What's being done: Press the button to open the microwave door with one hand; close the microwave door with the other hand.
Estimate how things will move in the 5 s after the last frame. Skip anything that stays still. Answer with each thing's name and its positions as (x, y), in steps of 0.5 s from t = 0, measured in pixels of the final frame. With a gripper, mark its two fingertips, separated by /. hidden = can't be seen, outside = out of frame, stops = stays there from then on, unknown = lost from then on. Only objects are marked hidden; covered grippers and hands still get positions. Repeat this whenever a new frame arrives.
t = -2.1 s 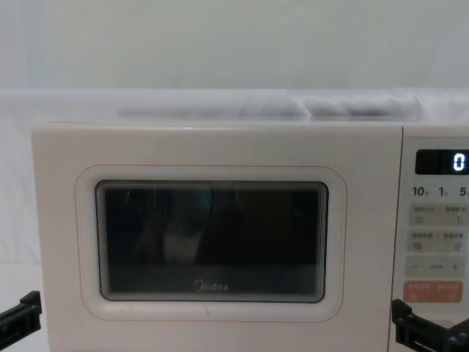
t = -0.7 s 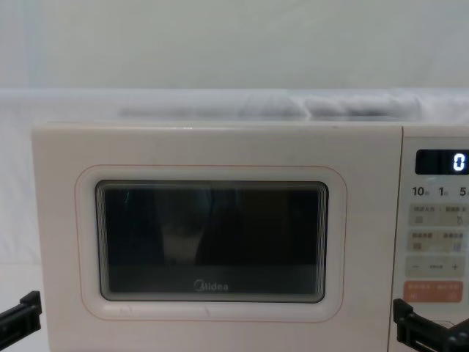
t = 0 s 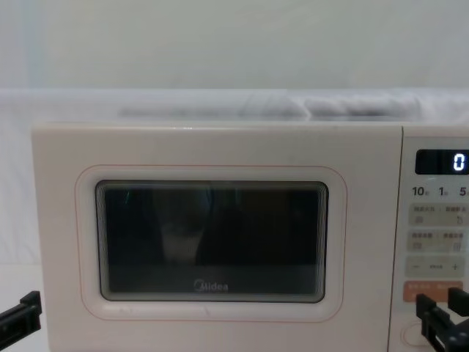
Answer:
white microwave door with window: (215, 241) (215, 241) (215, 241) (215, 241) (215, 241) (215, 241) (215, 241) (215, 241) (207, 248) (116, 252) (31, 251)
right gripper: (422, 305)/(454, 298) (434, 304)/(449, 302) (439, 309)/(448, 308) (442, 329)/(451, 328) (423, 337)/(431, 337) (420, 335)/(428, 335) (417, 333)/(425, 333) (414, 331)/(422, 331) (410, 330)/(418, 330) (415, 333)/(423, 332) (423, 337)/(431, 337)

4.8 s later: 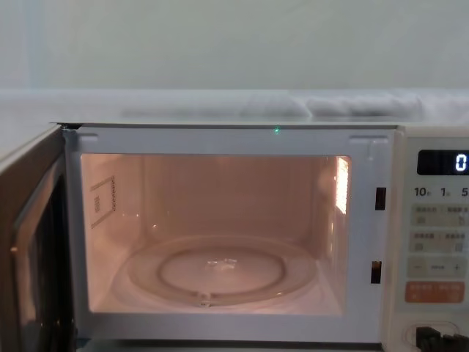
right gripper: (421, 337)/(429, 337) (428, 337)/(436, 337) (452, 313)/(459, 312) (465, 271)/(468, 271) (459, 258)/(468, 258) (456, 263)/(468, 264) outside outside outside (468, 268)/(468, 268) (468, 268)/(468, 268)

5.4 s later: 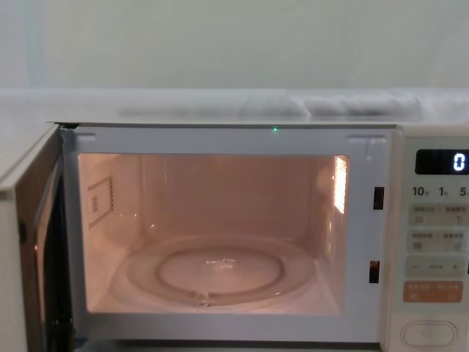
white microwave door with window: (31, 251) (31, 251) (31, 251) (98, 254) (180, 255) (200, 252) (215, 249) (221, 247) stops
left gripper: outside outside outside (40, 194)/(34, 190) (130, 183)/(124, 180) (171, 176)/(164, 173) (205, 172)/(198, 169) (225, 169)/(218, 166) (247, 164)/(239, 161) (279, 162)/(271, 160) (289, 158)/(281, 156)

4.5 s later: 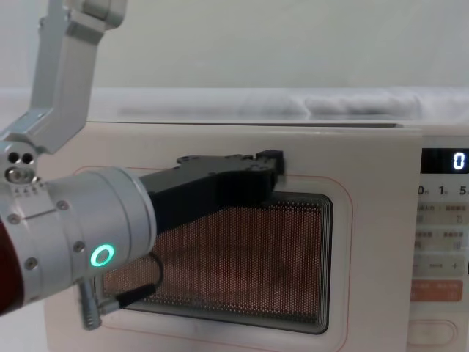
left gripper: (281, 162)/(273, 160) (289, 157)/(281, 155) (290, 152)/(282, 149) (284, 156)/(276, 153) (282, 159)/(274, 156) (278, 157)/(270, 154) (279, 158)/(270, 156) (295, 176)/(287, 173) (207, 215)/(198, 211) (104, 224)/(95, 221) (28, 230)/(19, 228)

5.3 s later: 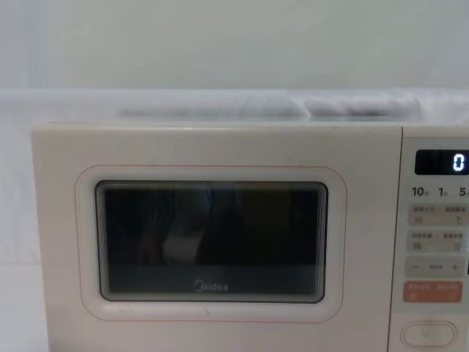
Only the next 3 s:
left gripper: outside outside outside (12, 309)/(0, 309) (23, 312)/(0, 312) (26, 309)/(0, 309) (26, 308)/(0, 308)

